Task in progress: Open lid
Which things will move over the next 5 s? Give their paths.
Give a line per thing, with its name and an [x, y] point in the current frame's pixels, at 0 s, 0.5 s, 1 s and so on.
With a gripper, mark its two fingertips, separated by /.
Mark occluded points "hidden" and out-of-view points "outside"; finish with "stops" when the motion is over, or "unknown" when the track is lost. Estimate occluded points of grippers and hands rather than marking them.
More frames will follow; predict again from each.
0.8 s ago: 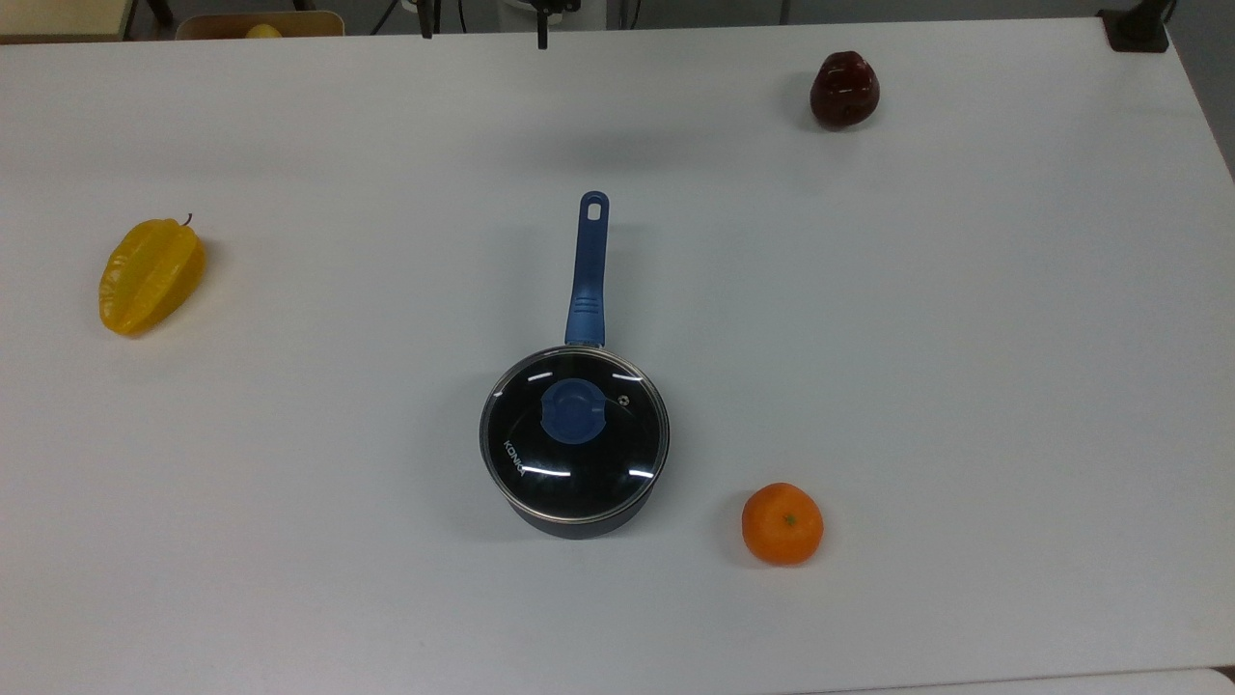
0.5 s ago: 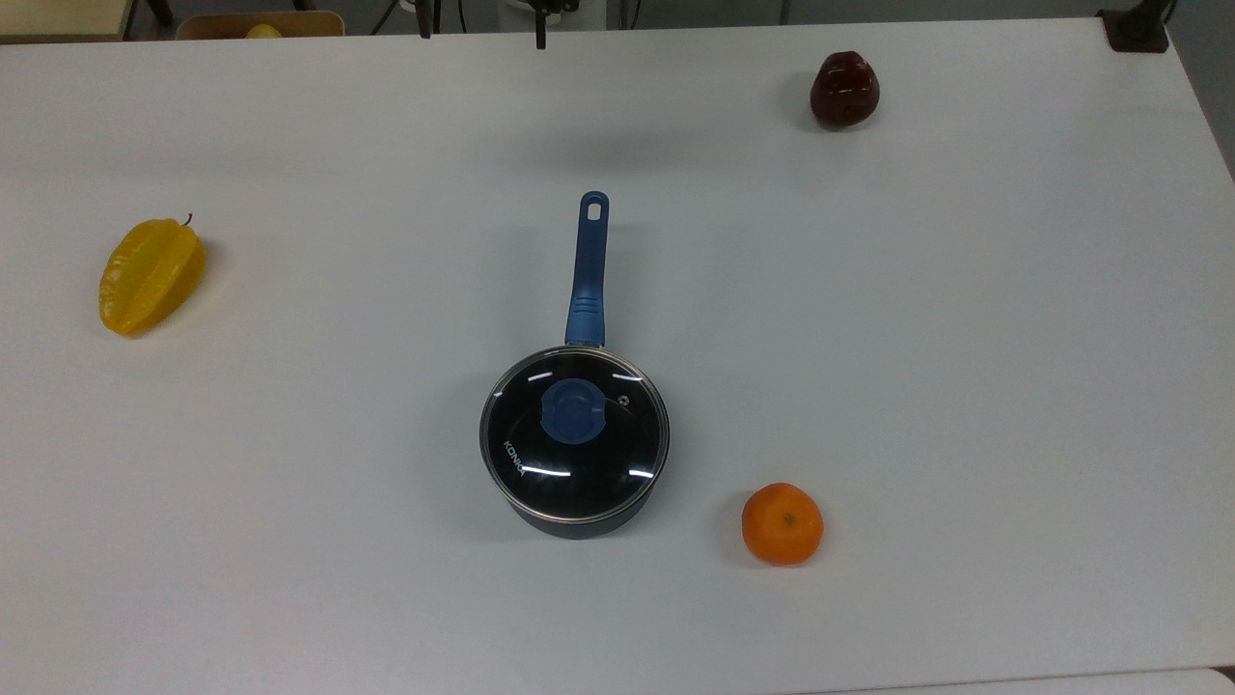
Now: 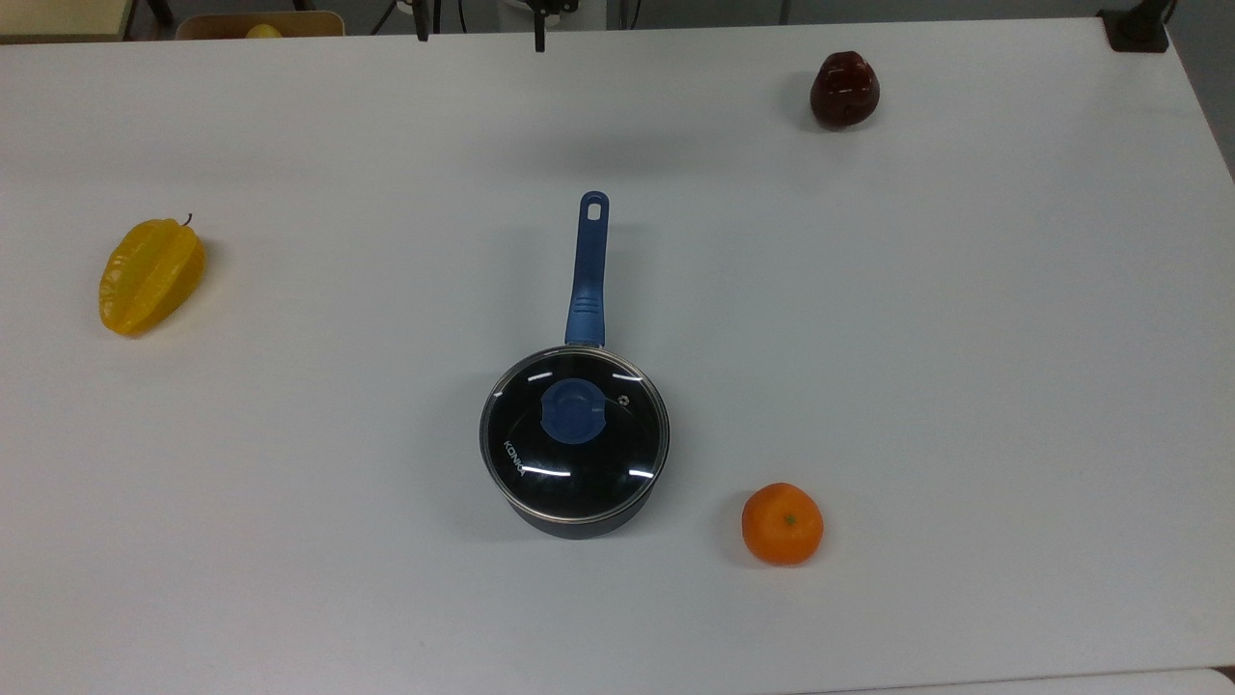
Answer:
glass lid with blue knob: [575, 432] [575, 432] [575, 432] [575, 432] [575, 432] [573, 434] [571, 425] [539, 394] [443, 313] stops
gripper: [429, 39]/[534, 49] [437, 146]/[547, 152] [493, 306]/[599, 305] [509, 394]/[610, 391] [524, 413]/[609, 410] [542, 418]/[604, 415] [542, 417]/[604, 414] [524, 376]/[590, 374] [405, 292]/[466, 299] stops

